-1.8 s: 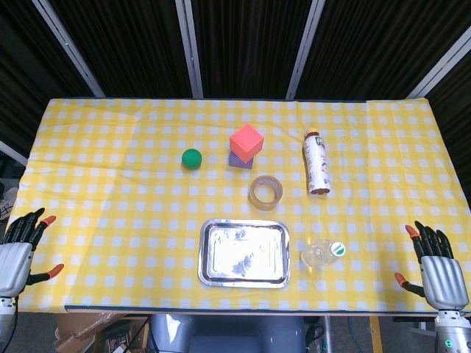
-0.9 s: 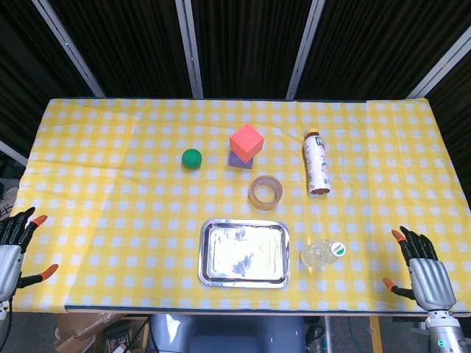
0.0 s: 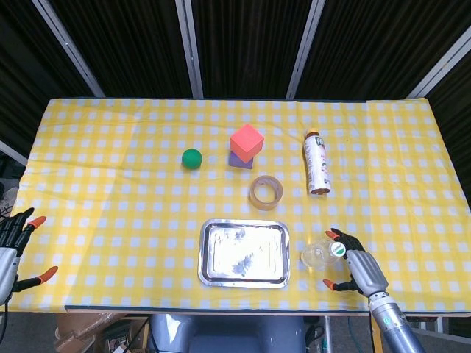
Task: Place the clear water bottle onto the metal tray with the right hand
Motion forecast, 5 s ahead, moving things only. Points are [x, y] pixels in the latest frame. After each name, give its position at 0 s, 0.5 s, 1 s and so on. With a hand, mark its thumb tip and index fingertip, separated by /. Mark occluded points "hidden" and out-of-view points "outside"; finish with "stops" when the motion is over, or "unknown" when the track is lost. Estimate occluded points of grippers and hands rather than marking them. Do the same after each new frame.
clear water bottle: [321, 254] [319, 255] [320, 254] [318, 250] [307, 251] [296, 253] [302, 234] [309, 227] [293, 244] [285, 240] [289, 229]
right hand: [323, 280]/[326, 232] [311, 270]/[315, 240] [305, 263]/[310, 242] [302, 260]/[307, 239] [292, 262]/[296, 239] [280, 263]/[285, 240] [285, 244]/[290, 218] [291, 237]/[296, 211] [278, 255]/[282, 231] [274, 254]/[275, 227] [278, 243]/[278, 215]

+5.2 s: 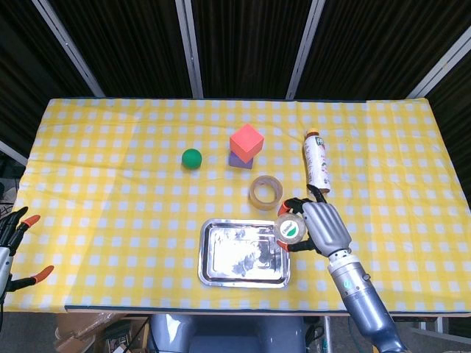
clear water bottle: [289, 228] [286, 260] [341, 245] [344, 245] [275, 251] [319, 239] [347, 248] [275, 256] [262, 252] [261, 253] [258, 257]
right hand: [277, 241]/[278, 215] [272, 274]/[275, 250] [323, 256]/[329, 234] [325, 257]/[330, 235] [260, 264]/[263, 240] [301, 250]/[308, 227] [327, 259]/[333, 237] [260, 269]/[263, 246] [248, 264]/[251, 241] [247, 264]/[250, 242] [247, 269]/[247, 240]

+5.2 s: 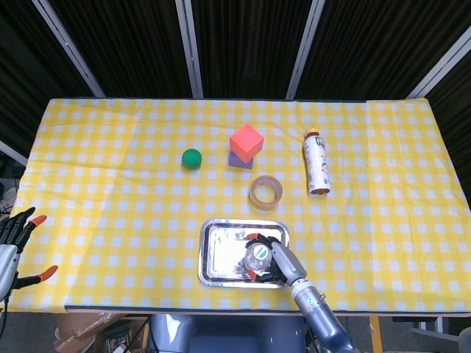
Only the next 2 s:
right hand: [247, 271]/[247, 237] [264, 279]/[265, 234] [316, 285]/[314, 235] [368, 279]/[370, 230] [404, 268]/[411, 223]

